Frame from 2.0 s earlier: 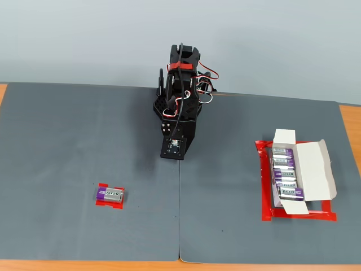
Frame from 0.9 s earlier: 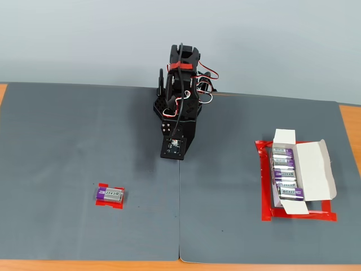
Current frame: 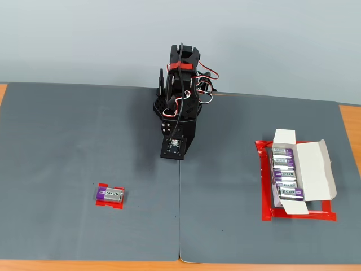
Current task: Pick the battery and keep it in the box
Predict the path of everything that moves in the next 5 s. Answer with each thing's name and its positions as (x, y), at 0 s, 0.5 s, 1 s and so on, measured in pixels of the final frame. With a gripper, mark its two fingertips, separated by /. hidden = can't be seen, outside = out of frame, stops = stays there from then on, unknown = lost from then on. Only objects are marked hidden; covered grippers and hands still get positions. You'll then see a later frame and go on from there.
gripper: (172, 160)/(172, 160) (172, 160)/(172, 160) (171, 163)/(171, 163) (164, 165)/(164, 165) (133, 166)/(133, 166) (120, 175)/(120, 175) (106, 180)/(102, 179) (107, 182)/(82, 171) (115, 192)/(88, 182) (117, 192)/(91, 183) (116, 195)/(90, 186)

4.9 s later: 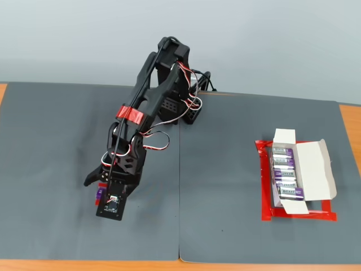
gripper: (116, 195)/(91, 186) (116, 195)/(90, 186) (117, 194)/(92, 186) (117, 194)/(92, 186) (117, 194)/(91, 185) (116, 193)/(91, 184) (116, 194)/(97, 187) (116, 194)/(101, 188) (116, 194)/(101, 188) (116, 194)/(101, 188) (113, 194)/(98, 188)

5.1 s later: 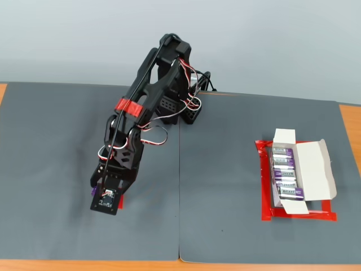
purple and silver 9V battery: (105, 193) (108, 189) (162, 196) (222, 190) (270, 176) (295, 169) (298, 165) (295, 166) (291, 169) (288, 172) (288, 171)
gripper: (112, 193)/(96, 187) (115, 188)/(98, 182) (161, 195)/(142, 194) (218, 194)/(202, 199) (265, 176)/(255, 186) (289, 168)/(283, 180) (294, 161)/(291, 173) (288, 164)/(286, 176) (290, 162)/(287, 174) (290, 162)/(287, 176) (297, 160)/(297, 160)

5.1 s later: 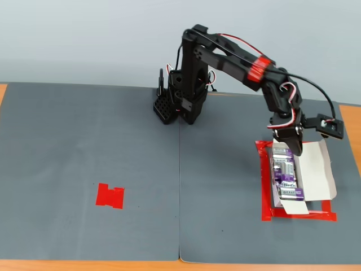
gripper: (298, 160)/(298, 161) (260, 163)/(260, 163) (196, 163)/(196, 163) (184, 160)/(184, 160) (179, 168)/(178, 168) (178, 172)/(178, 172) (177, 167)/(177, 167) (179, 160)/(179, 160) stops

